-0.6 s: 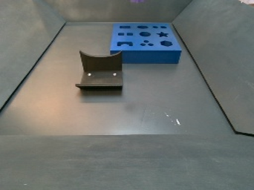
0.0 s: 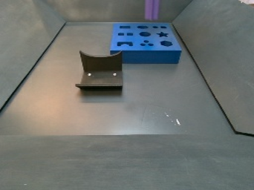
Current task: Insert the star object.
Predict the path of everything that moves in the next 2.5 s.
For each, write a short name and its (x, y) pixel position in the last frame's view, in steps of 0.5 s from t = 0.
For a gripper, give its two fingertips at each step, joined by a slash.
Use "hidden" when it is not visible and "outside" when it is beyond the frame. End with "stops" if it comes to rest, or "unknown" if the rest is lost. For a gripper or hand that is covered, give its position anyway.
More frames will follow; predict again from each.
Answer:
purple star peg: (152, 8) (157, 14) (160, 16) (166, 17) (162, 17) (159, 19)
blue block with shaped holes: (145, 42) (145, 42) (145, 42) (145, 42) (143, 41) (139, 41)
robot gripper: outside outside outside outside (157, 3)/(170, 5) (155, 12)/(167, 14)

